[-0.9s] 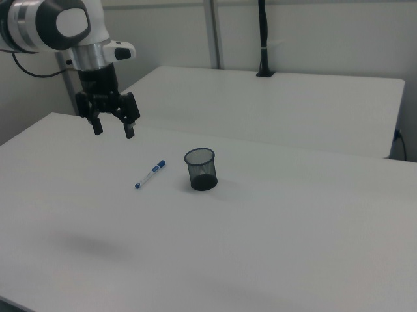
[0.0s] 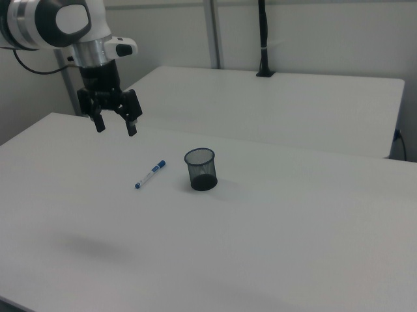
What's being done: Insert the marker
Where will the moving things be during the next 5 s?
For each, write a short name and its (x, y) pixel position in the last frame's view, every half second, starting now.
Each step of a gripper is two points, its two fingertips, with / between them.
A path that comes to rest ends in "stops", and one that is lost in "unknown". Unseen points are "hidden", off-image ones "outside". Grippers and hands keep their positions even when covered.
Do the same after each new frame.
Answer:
blue and white marker: (150, 174) (150, 174) (150, 174) (150, 174) (150, 174) (151, 174) (151, 174) (151, 174) (157, 160) (167, 133) (181, 131)
gripper: (133, 134)/(104, 131) (141, 134)/(113, 131) (145, 142)/(119, 137) (145, 158)/(122, 153) (157, 169)/(139, 165) (158, 177)/(146, 174) (165, 168)/(152, 164) (165, 167)/(159, 166) (167, 159)/(163, 158) (181, 122)/(177, 121) (195, 114)/(191, 112)

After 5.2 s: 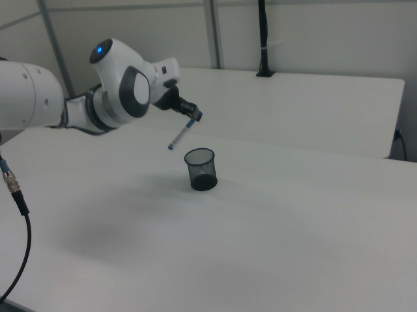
blue and white marker: (186, 131) (196, 138) (201, 138) (202, 145) (203, 153) (204, 162) stops
gripper: (200, 118)/(196, 117) (211, 123)/(207, 121) (213, 127)/(209, 126) (217, 124)/(213, 122) (218, 128)/(213, 127) (221, 129)/(204, 123) (203, 126)/(184, 121) (165, 125)/(149, 120) (152, 124)/(133, 120) (156, 125)/(130, 122) (147, 126)/(119, 123)

